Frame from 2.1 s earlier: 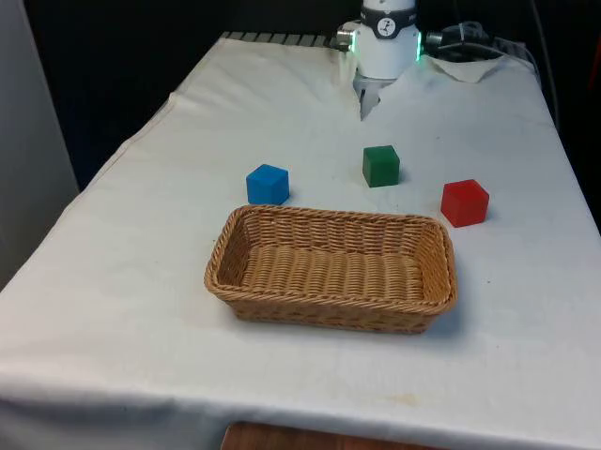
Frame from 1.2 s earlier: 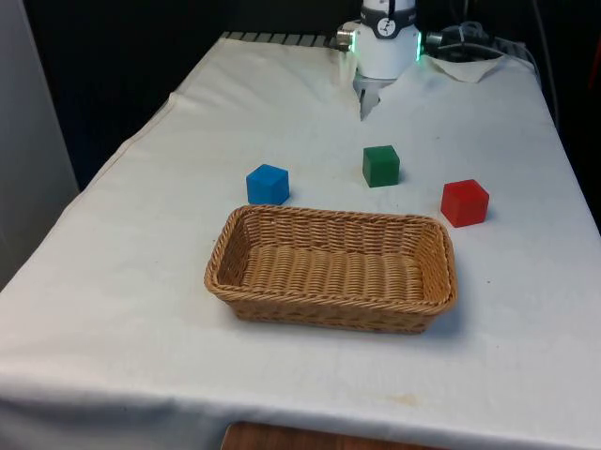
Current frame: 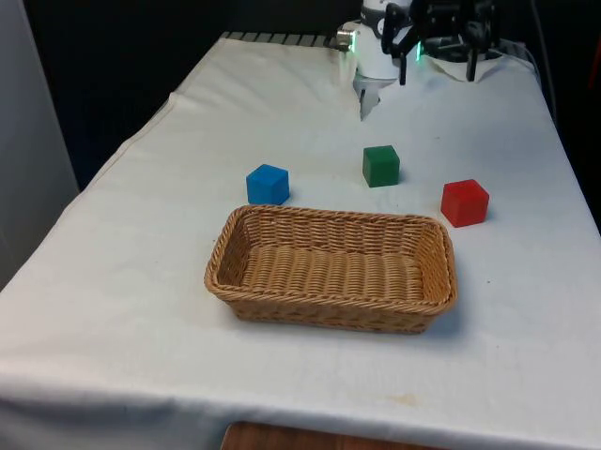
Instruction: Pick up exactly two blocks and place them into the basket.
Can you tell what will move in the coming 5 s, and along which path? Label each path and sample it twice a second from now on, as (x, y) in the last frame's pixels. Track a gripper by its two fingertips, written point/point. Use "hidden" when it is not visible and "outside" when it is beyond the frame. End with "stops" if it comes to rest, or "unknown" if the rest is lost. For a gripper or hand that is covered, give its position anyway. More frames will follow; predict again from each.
green block: (381, 166) (381, 166) (381, 166) (381, 166) (381, 166) (381, 166) (380, 166) (372, 168) (372, 164) (385, 152) (397, 138)
robot gripper: (402, 83)/(470, 80) (392, 103)/(456, 98) (382, 123)/(442, 117) (370, 137)/(426, 133) (357, 149)/(411, 146) (347, 155)/(400, 154) (343, 164)/(396, 159) (346, 171)/(389, 166) (356, 169)/(390, 163) (368, 157)/(403, 150) (379, 145)/(416, 135)

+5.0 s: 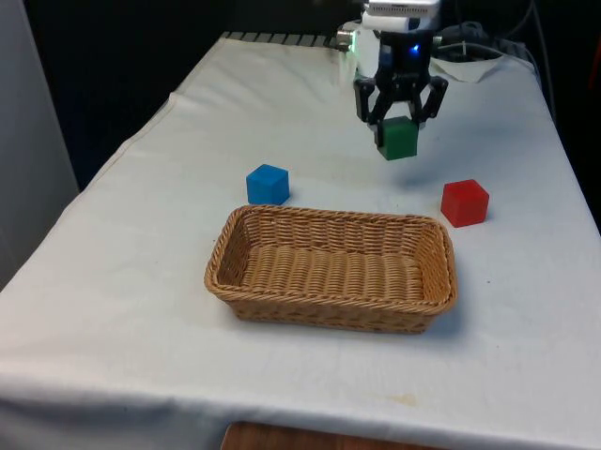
green block: (397, 138) (407, 123) (416, 108) (421, 106) (423, 135) (419, 181) (408, 213) (393, 233) (379, 253) (377, 257) (377, 257)
robot gripper: (379, 145)/(416, 135) (388, 131)/(426, 120) (397, 116)/(437, 105) (401, 115)/(443, 103) (402, 144)/(447, 132) (397, 190)/(443, 178) (381, 219)/(434, 211) (363, 233)/(424, 231) (345, 248)/(414, 252) (350, 218)/(423, 222) (362, 178)/(436, 180)

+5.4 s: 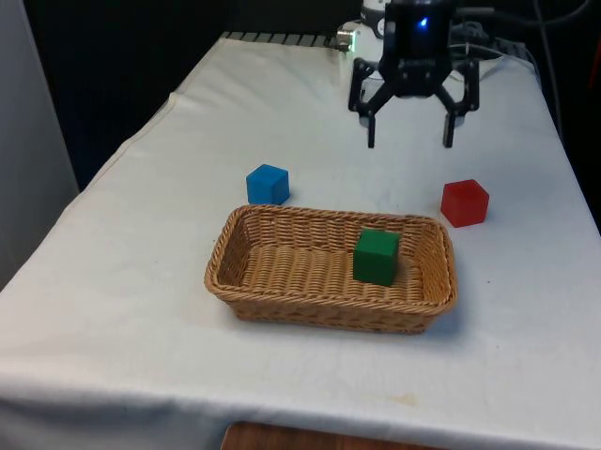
robot gripper: (371, 146)/(447, 146) (400, 148)/(474, 147) (429, 151)/(501, 148) (448, 158)/(518, 155) (449, 176)/(516, 170) (450, 193)/(513, 185) (453, 203)/(512, 194) (453, 210)/(509, 202) (454, 213)/(506, 205) (456, 214)/(503, 207) (461, 216)/(499, 210)

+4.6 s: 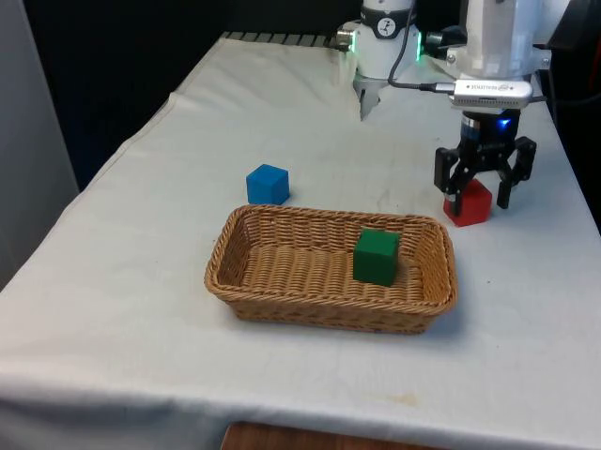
red block: (468, 202) (474, 202) (485, 178) (480, 157) (470, 142) (442, 147) (414, 152) (386, 168) (357, 184) (320, 200) (289, 216)
robot gripper: (456, 214)/(502, 207) (462, 217)/(498, 211) (473, 194)/(511, 187) (467, 174)/(506, 166) (456, 159)/(497, 151) (427, 164)/(469, 158) (398, 169)/(441, 165) (368, 185)/(412, 180) (337, 201)/(383, 195) (298, 217)/(344, 213) (267, 232)/(313, 229)

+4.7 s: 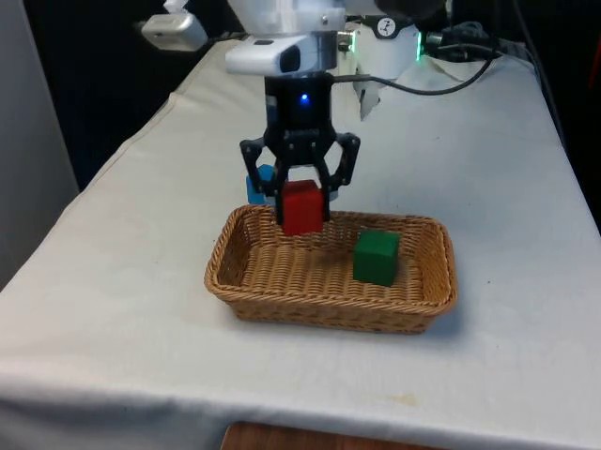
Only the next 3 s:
red block: (302, 207) (281, 221) (275, 248) (272, 251) stops
robot gripper: (280, 223)/(326, 220) (259, 238)/(305, 235) (254, 253)/(301, 250) (244, 234)/(307, 230) (240, 205)/(314, 200) (246, 162)/(322, 157) (254, 134)/(331, 128)

